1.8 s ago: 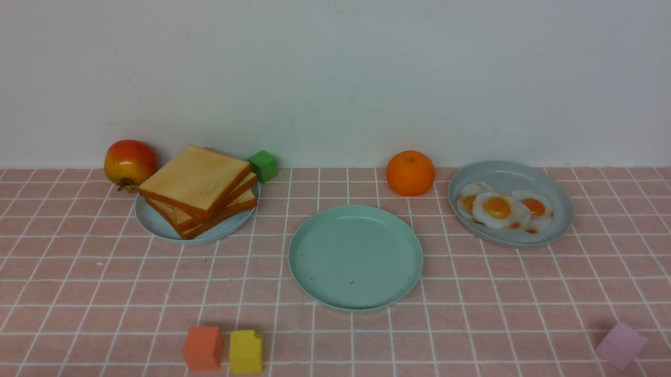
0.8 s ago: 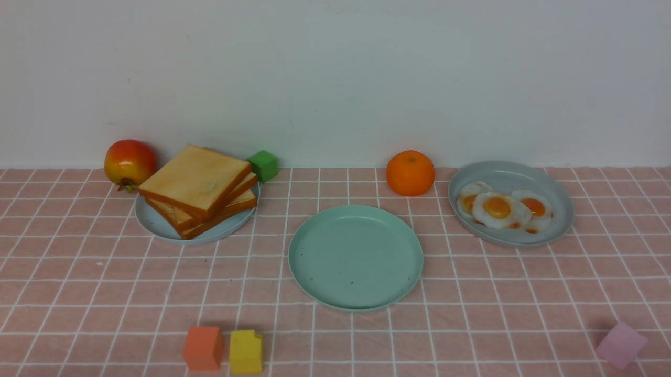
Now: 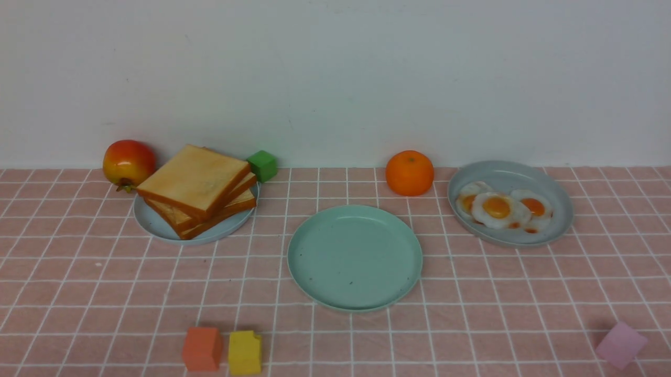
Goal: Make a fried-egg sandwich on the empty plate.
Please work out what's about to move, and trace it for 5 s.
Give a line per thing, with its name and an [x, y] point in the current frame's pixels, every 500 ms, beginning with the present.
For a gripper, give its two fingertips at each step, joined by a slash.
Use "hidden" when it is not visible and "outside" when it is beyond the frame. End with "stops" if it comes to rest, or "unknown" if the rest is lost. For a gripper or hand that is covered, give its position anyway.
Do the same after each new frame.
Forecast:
toast slice: [196, 181] [196, 181] [196, 181] [196, 181] [196, 181] [196, 181] [195, 182] [192, 182] [197, 154] [317, 213] [350, 242]
robot's left gripper: outside [54, 334]/[56, 333] [208, 283]/[209, 283] [189, 267]/[191, 267] [202, 190]/[202, 190] [211, 174]/[234, 180] [207, 172]/[237, 181] [227, 179]/[229, 180] [231, 128]/[231, 128] [385, 217]/[385, 218] [398, 238]/[398, 238]

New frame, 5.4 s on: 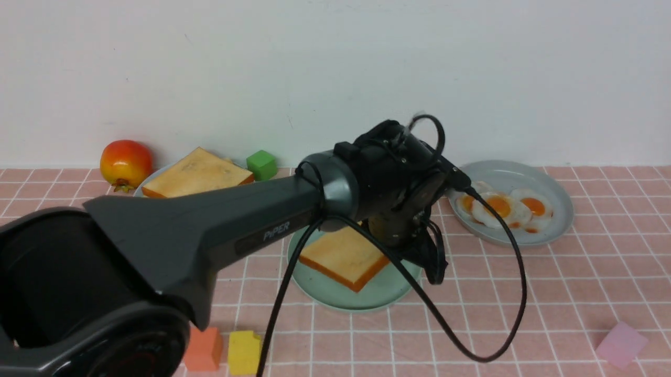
fried egg: [500, 210] [500, 210] [500, 210] [500, 210] [500, 209] [499, 207] [499, 204] [510, 193] [520, 182] [488, 175] [392, 210]
robot's left gripper: [390, 244]/[398, 253] [393, 219]/[415, 238] [301, 177]/[302, 177] [8, 314]/[8, 314] [97, 290]/[97, 290] [141, 295]/[141, 295] [141, 293]/[141, 293] [144, 297]/[144, 297] [143, 301]/[143, 301] [129, 308]/[129, 309] [119, 294]/[119, 294]
robot's right gripper: outside outside [626, 282]/[639, 272] [542, 242]/[552, 234] [511, 217]/[527, 196] [501, 231]/[516, 197] [503, 231]/[515, 202] [507, 218]/[514, 200] [527, 195]/[530, 189] [514, 160]/[519, 154] [382, 255]/[386, 246]

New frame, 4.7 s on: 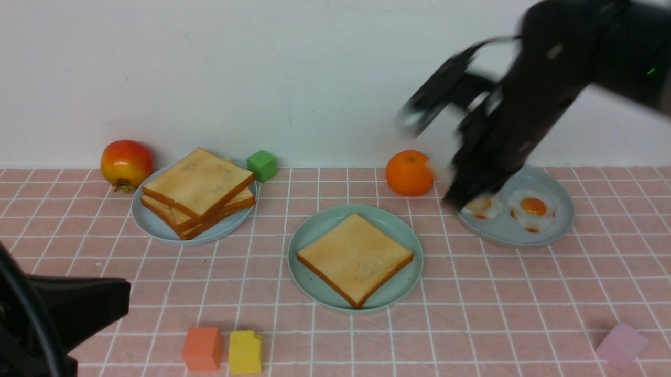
fried egg: [449, 176] [354, 234] [364, 242] [360, 246] stops
robot's left gripper: [121, 297]/[121, 297] [119, 295]/[119, 295] [120, 296]/[120, 296] [121, 303]/[121, 303] [123, 312]/[123, 312] [138, 313]/[139, 313] [209, 223]/[209, 223] [224, 186]/[236, 190] [211, 181]/[236, 193] [208, 198]/[231, 208] [216, 197]/[220, 199]
robot's right gripper: [458, 195]/[463, 188] [359, 257]/[363, 249] [364, 246]/[367, 237] [366, 251]/[371, 238] [341, 260]/[364, 210] [493, 236]/[494, 235] outside outside outside outside outside

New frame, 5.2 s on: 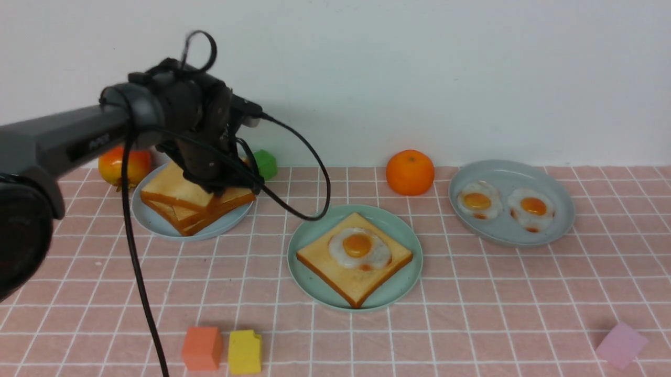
toast slice: [196, 183] [261, 173] [353, 224] [354, 242] [353, 246] stops
robot's left gripper: [216, 188]/[221, 190] [249, 147]/[253, 149] [381, 239]/[384, 242] [372, 257]/[375, 260] [373, 262]/[376, 265] [365, 259]/[381, 274] [402, 172]/[413, 178] [209, 230]/[209, 230] [139, 324]/[139, 324] [161, 350]/[161, 350] [161, 351]/[162, 352]

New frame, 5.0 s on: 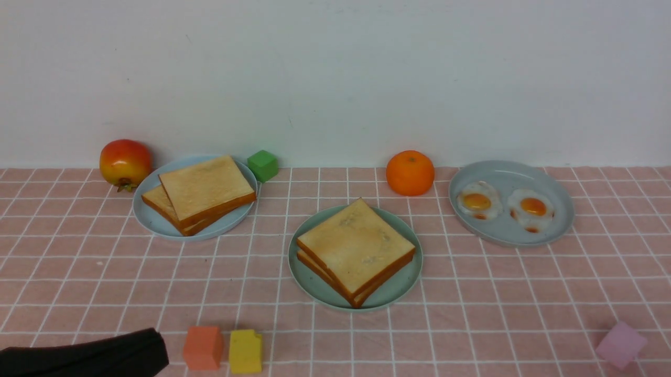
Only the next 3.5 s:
robot's left gripper: [161, 351]/[162, 352] [164, 353]/[165, 356] [163, 352]/[166, 356] [96, 306]/[96, 307] outside outside stops

